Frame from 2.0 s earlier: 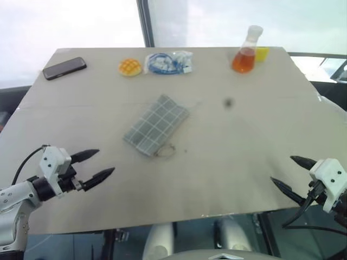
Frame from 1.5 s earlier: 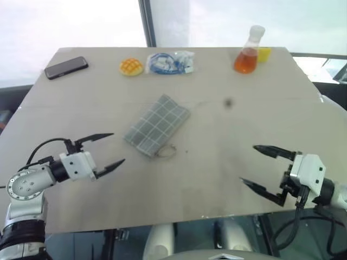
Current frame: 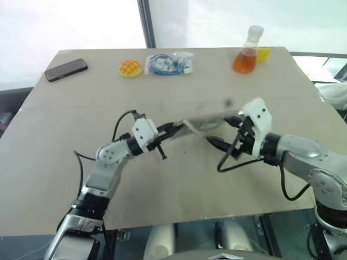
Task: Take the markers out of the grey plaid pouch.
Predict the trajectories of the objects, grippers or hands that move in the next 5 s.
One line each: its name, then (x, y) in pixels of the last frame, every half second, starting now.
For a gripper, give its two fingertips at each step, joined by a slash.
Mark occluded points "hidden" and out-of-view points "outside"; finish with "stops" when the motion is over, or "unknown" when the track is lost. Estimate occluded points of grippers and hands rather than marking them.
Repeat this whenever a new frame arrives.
grey plaid pouch: (207, 123) (211, 124) (211, 123) (211, 122) (212, 122) (212, 122) (212, 122) (213, 122) (215, 124) stops
left gripper: (182, 123)/(184, 125) (187, 126)/(189, 128) (188, 125)/(190, 128) (188, 126)/(190, 128) (189, 126)/(191, 128) (189, 126)/(191, 129) (189, 127)/(190, 129) (187, 127)/(189, 131) (187, 131)/(188, 134) stops
right gripper: (223, 119)/(205, 137) (207, 127)/(191, 144) (204, 125)/(188, 142) (204, 114)/(187, 133) (198, 119)/(187, 133) (200, 120)/(187, 138) (197, 130)/(190, 140) (202, 132)/(201, 134) (245, 126)/(244, 128) (252, 127)/(252, 129) (246, 130)/(246, 132)

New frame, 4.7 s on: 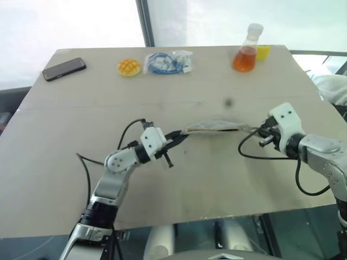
grey plaid pouch: (216, 127) (211, 124) (207, 122) (209, 123) (208, 125) (209, 125) (210, 122) (208, 124) (206, 126) stops
left gripper: (187, 131)/(189, 134) (184, 131)/(186, 134) (182, 131)/(184, 134) (184, 131)/(186, 135) (183, 133)/(186, 136) (183, 132)/(186, 135) (183, 131)/(185, 134) (183, 134)/(185, 138) (182, 138)/(184, 142) stops
right gripper: (256, 128)/(255, 131) (240, 132)/(239, 134) (224, 135)/(223, 137) (212, 129)/(211, 131) (211, 128)/(210, 130) (215, 127)/(214, 129) (219, 124)/(218, 126) (212, 127)/(212, 129) (206, 129)/(205, 131) (208, 135)/(206, 137) (214, 132)/(213, 134)

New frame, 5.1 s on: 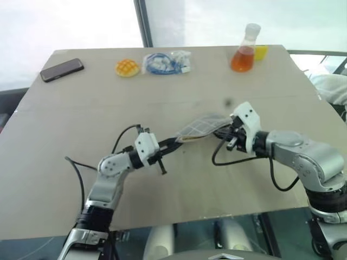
grey plaid pouch: (207, 127) (205, 128) (211, 134) (210, 142) (209, 139) (207, 136) (206, 135) (202, 130) (201, 124) (202, 120) (204, 119)
left gripper: (181, 138)/(183, 142) (182, 139)/(184, 144) (189, 131)/(191, 135) (185, 137)/(187, 140) (184, 139)/(185, 142) (183, 136)/(185, 139) (182, 134)/(184, 137) (181, 138)/(183, 141) (181, 132)/(183, 135) (181, 129)/(183, 132) (183, 131)/(185, 133)
right gripper: (213, 131)/(211, 133) (198, 131)/(198, 133) (200, 128)/(198, 131) (198, 135)/(196, 140) (195, 134)/(192, 140) (196, 133)/(195, 137) (196, 133)/(195, 136) (187, 128)/(185, 132) (192, 123)/(191, 127) (208, 119)/(207, 122) (211, 118)/(210, 121)

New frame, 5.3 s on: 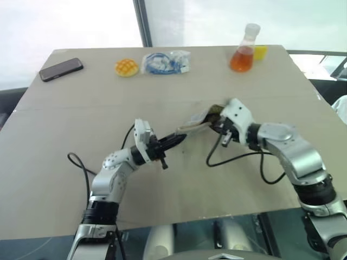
grey plaid pouch: (205, 120) (209, 127) (210, 128) (214, 127) (215, 141) (214, 149) (206, 143) (198, 138) (199, 138) (204, 141) (208, 144)
left gripper: (185, 133)/(187, 135) (186, 133)/(188, 135) (187, 134)/(189, 136) (191, 134)/(193, 136) (193, 143)/(195, 145) (192, 150)/(194, 153) (187, 153)/(189, 156) (186, 154)/(188, 157) (186, 154)/(188, 157) (187, 152)/(189, 155) (187, 150)/(189, 153)
right gripper: (207, 119)/(206, 122) (216, 129)/(215, 132) (215, 128)/(214, 131) (207, 127)/(206, 131) (205, 140)/(204, 143) (203, 146)/(201, 150) (195, 141)/(192, 145) (190, 134)/(187, 139) (191, 135)/(189, 138) (194, 139)/(192, 142) (196, 143)/(195, 147)

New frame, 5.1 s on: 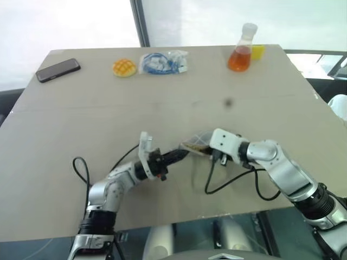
grey plaid pouch: (209, 145) (212, 149) (210, 148) (205, 144) (210, 145) (215, 149) (212, 152) (211, 149) (209, 142) (205, 133) (201, 125)
black marker with red cap: hidden hidden hidden hidden hidden hidden hidden hidden hidden (245, 102) (232, 82)
left gripper: (188, 150)/(189, 152) (190, 154)/(192, 156) (187, 152)/(188, 155) (183, 148)/(185, 151) (189, 141)/(191, 143) (193, 141)/(195, 142) (191, 148)/(192, 150) (189, 145)/(191, 147) (186, 137)/(188, 140) (180, 131)/(182, 133) (174, 126)/(176, 128)
right gripper: (197, 144)/(195, 147) (205, 149)/(203, 153) (202, 147)/(201, 152) (200, 143)/(199, 147) (205, 138)/(203, 142) (204, 142)/(203, 147) (201, 151)/(199, 155) (203, 147)/(201, 151) (217, 131)/(216, 134) (236, 111)/(235, 114) (231, 84)/(229, 88)

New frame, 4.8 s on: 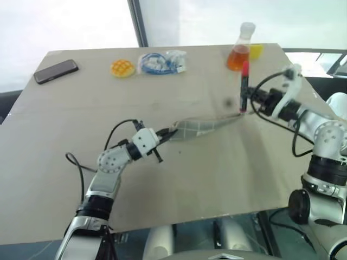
grey plaid pouch: (202, 128) (199, 122) (204, 117) (204, 111) (197, 116) (192, 126) (196, 123) (201, 136) (198, 134) (196, 131) (193, 128)
black marker with red cap: (244, 87) (214, 74) (260, 48) (236, 43) (253, 73) (260, 134) hidden (261, 133) hidden hidden hidden
green highlighter: hidden hidden hidden hidden hidden hidden hidden (204, 136) (202, 130) (199, 124) (196, 115)
left gripper: (176, 128)/(178, 130) (172, 123)/(174, 125) (173, 114)/(176, 116) (177, 106)/(179, 108) (170, 113)/(172, 114) (166, 125)/(169, 126) (172, 122)/(175, 124) (176, 128)/(178, 130) (173, 127)/(175, 129) (169, 127)/(171, 129) (166, 126)/(168, 127)
right gripper: (243, 90)/(242, 94) (212, 76)/(210, 79) (258, 45)/(255, 49) (235, 40)/(232, 44) (253, 72)/(248, 78) (261, 136)/(255, 144) (215, 116)/(214, 119) (204, 135)/(200, 144) (202, 128)/(198, 137) (201, 121)/(197, 131) (198, 112)/(195, 122)

